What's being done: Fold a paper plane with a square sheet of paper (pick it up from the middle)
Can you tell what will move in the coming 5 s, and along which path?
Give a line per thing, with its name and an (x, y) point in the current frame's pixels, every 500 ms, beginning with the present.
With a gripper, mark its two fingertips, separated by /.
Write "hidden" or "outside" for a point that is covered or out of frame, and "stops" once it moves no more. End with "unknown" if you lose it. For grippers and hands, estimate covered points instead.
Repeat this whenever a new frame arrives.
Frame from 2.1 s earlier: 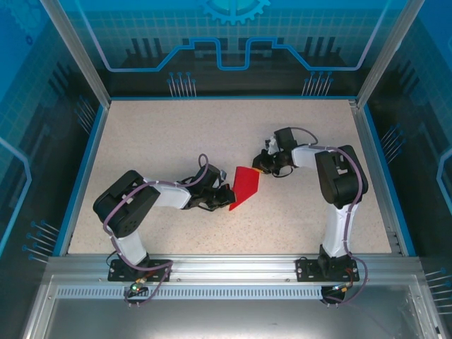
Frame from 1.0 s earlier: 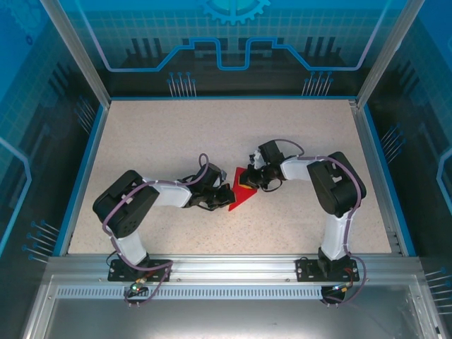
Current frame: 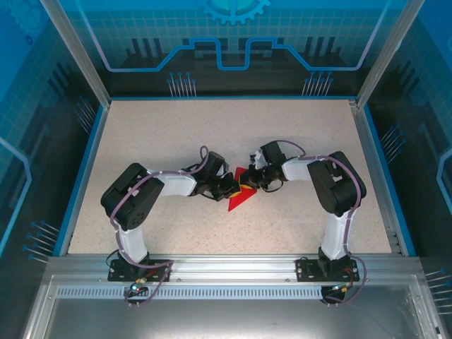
left gripper: (241, 191)/(239, 193) (240, 194)/(239, 196) (237, 197)/(235, 198) (235, 198)/(234, 199) (237, 198)/(235, 199) (232, 206)/(231, 207) (229, 207)/(227, 209) (228, 204)/(226, 206) (233, 199)/(229, 202) (237, 194)/(232, 197) (237, 194)/(230, 198)
right gripper: (239, 185)/(242, 186) (239, 185)/(242, 186) (242, 184)/(244, 185) (238, 189)/(240, 190) (237, 190)/(239, 191) (237, 190)/(239, 191) (237, 190)/(239, 191) (239, 189)/(243, 191) (246, 187)/(253, 190) (254, 186)/(263, 190) (250, 187)/(260, 191)

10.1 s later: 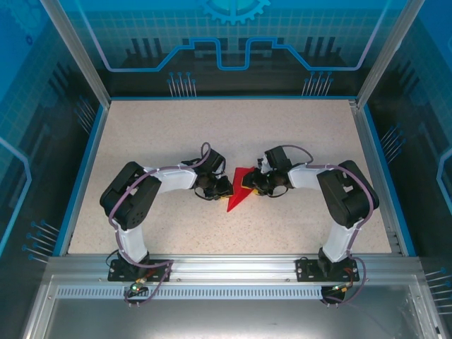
red folded paper: (242, 186) (242, 183) (253, 174) (259, 180) (251, 186) (236, 190) (237, 191) stops
left gripper: (233, 195)/(228, 198) (232, 196)/(227, 198) (225, 187)/(221, 190) (212, 186)/(208, 189) (206, 188)/(202, 190) (205, 189)/(201, 191) (210, 189)/(207, 192) (216, 190)/(212, 193) (220, 190)/(215, 193) (222, 191)/(218, 194) (225, 190)/(220, 194)
right gripper: (242, 186)/(254, 193) (241, 184)/(247, 187) (250, 175)/(254, 176) (253, 180)/(255, 180) (249, 179)/(253, 179) (244, 171)/(249, 173) (244, 177)/(251, 180) (245, 183)/(253, 187) (249, 178)/(256, 182) (237, 197)/(241, 198) (242, 199)/(245, 201)

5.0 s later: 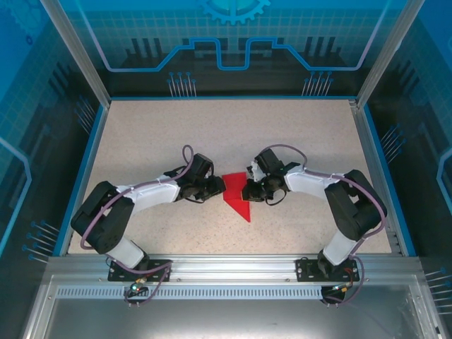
red folded paper: (237, 194) (240, 194) (240, 193) (240, 192) (241, 192) (242, 190) (243, 189) (242, 189) (242, 189) (244, 189) (249, 186)
left gripper: (225, 190)/(220, 194) (229, 191)/(222, 195) (234, 194)/(225, 199) (238, 193)/(230, 198) (238, 192)/(232, 196) (239, 191)/(233, 194) (238, 190)/(234, 194) (237, 190)/(233, 194) (237, 188)/(232, 192) (240, 180)/(229, 186) (237, 182)/(230, 187)
right gripper: (242, 199)/(245, 201) (247, 203)/(250, 204) (248, 203)/(251, 204) (248, 203)/(252, 204) (252, 199)/(255, 200) (247, 213)/(251, 216) (242, 221)/(247, 226) (242, 220)/(246, 225) (243, 221)/(247, 224) (249, 219)/(253, 220) (251, 209)/(255, 212)

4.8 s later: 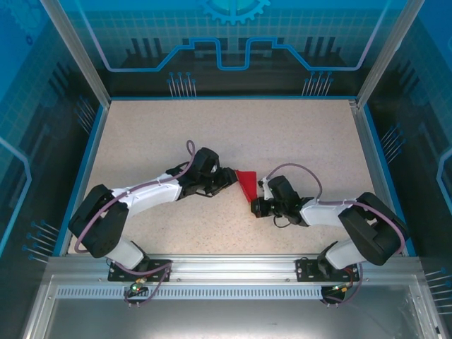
left gripper: (237, 181)/(229, 186) (238, 184)/(232, 188) (248, 185)/(243, 188) (255, 185)/(249, 189) (256, 185)/(250, 189) (256, 186)/(251, 190) stops
right gripper: (251, 212)/(256, 215) (251, 205)/(254, 208) (253, 203)/(255, 205) (254, 202)/(256, 204) (254, 200)/(256, 202) (254, 199)/(256, 201) (254, 199)/(256, 201) (255, 199)/(257, 201) (258, 201)/(260, 203) (257, 202)/(259, 203) (257, 208)/(259, 209)

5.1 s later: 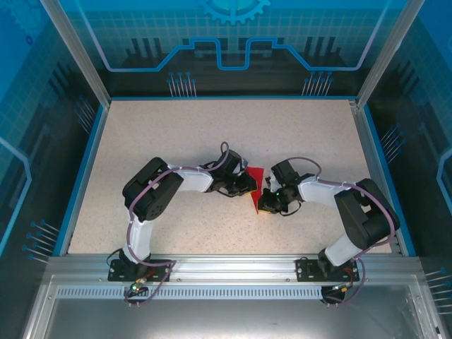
left gripper: (257, 189)/(252, 192) (257, 189)/(252, 192) (257, 189)/(252, 192) (257, 190)/(252, 193) (258, 191)/(253, 194) (258, 192)/(253, 194) (258, 188)/(252, 191) (259, 182)/(251, 186) (259, 177)/(250, 182) (252, 178)/(246, 182) (252, 182)/(246, 185)
right gripper: (257, 209)/(259, 210) (260, 199)/(263, 201) (253, 201)/(255, 203) (255, 206)/(257, 208) (257, 211)/(259, 213) (259, 215)/(261, 217) (258, 213)/(260, 215) (256, 210)/(259, 212) stops

